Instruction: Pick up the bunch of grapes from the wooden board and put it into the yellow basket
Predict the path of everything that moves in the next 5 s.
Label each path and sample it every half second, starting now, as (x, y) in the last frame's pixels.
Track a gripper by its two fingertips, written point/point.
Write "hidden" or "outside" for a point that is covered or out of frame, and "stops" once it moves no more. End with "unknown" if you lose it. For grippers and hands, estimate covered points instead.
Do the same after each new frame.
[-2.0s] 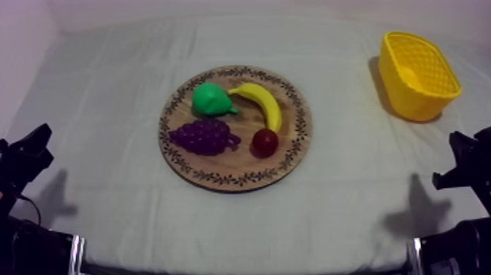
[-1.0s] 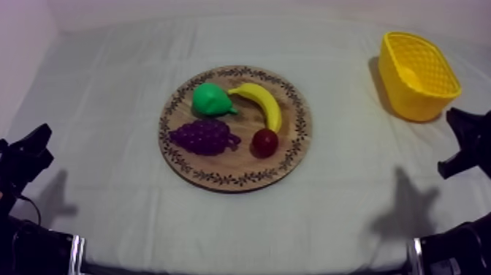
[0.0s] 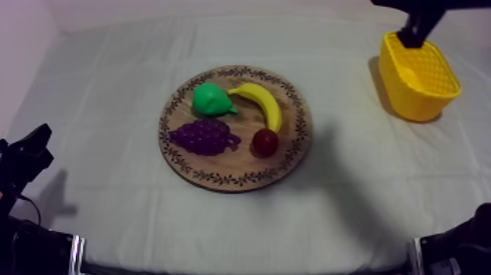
purple bunch of grapes: (204, 137) (204, 137) (204, 137) (204, 137) (204, 137) (204, 137) (204, 137) (204, 137) (211, 119) (222, 88) (287, 21)
green toy pear: (212, 100) (212, 100) (212, 100) (212, 100) (212, 100) (212, 100) (213, 99) (213, 99) (209, 99) (201, 100) (204, 99)
robot's right gripper: outside outside (218, 22)/(219, 21) (202, 63)/(202, 62) (205, 93)/(213, 59) (203, 130)/(215, 74) (206, 151)/(215, 100) (201, 152)/(210, 105) (203, 147)/(208, 115) (221, 111)/(227, 77) (276, 20)/outside

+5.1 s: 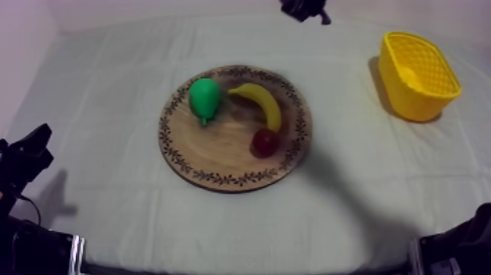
purple bunch of grapes: (302, 5) (390, 1) (422, 19) (435, 48) (428, 57) (407, 77) (411, 76) stops
robot's right gripper: (291, 6)/outside outside (423, 2)/outside (423, 46)/(449, 42) (415, 54)/(444, 50) (425, 42)/(459, 38) (456, 45)/(484, 41) (465, 78)/(486, 74) (460, 111)/(462, 111) (452, 133)/(454, 132) (451, 138)/(452, 138)

